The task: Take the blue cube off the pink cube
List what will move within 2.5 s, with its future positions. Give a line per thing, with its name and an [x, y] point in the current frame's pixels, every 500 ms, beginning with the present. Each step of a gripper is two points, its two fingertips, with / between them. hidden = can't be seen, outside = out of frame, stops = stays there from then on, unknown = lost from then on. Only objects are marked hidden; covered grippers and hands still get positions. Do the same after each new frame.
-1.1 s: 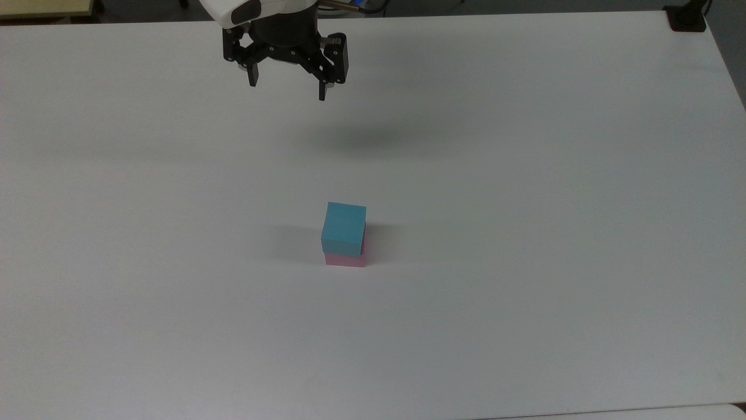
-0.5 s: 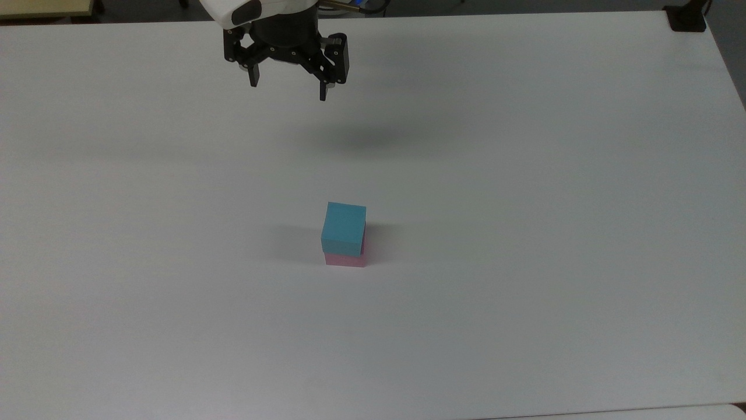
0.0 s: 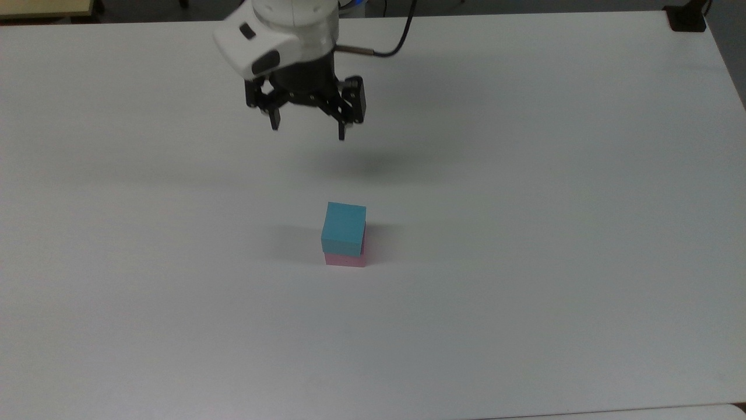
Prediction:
blue cube: [344, 230] [344, 230] [340, 230] [301, 233] [223, 245] [223, 249]
gripper: [279, 127]/[339, 136] [323, 197]/[378, 207] [324, 220]/[369, 229] [290, 225]/[323, 233] [206, 236]/[243, 246] [219, 220]/[275, 232]

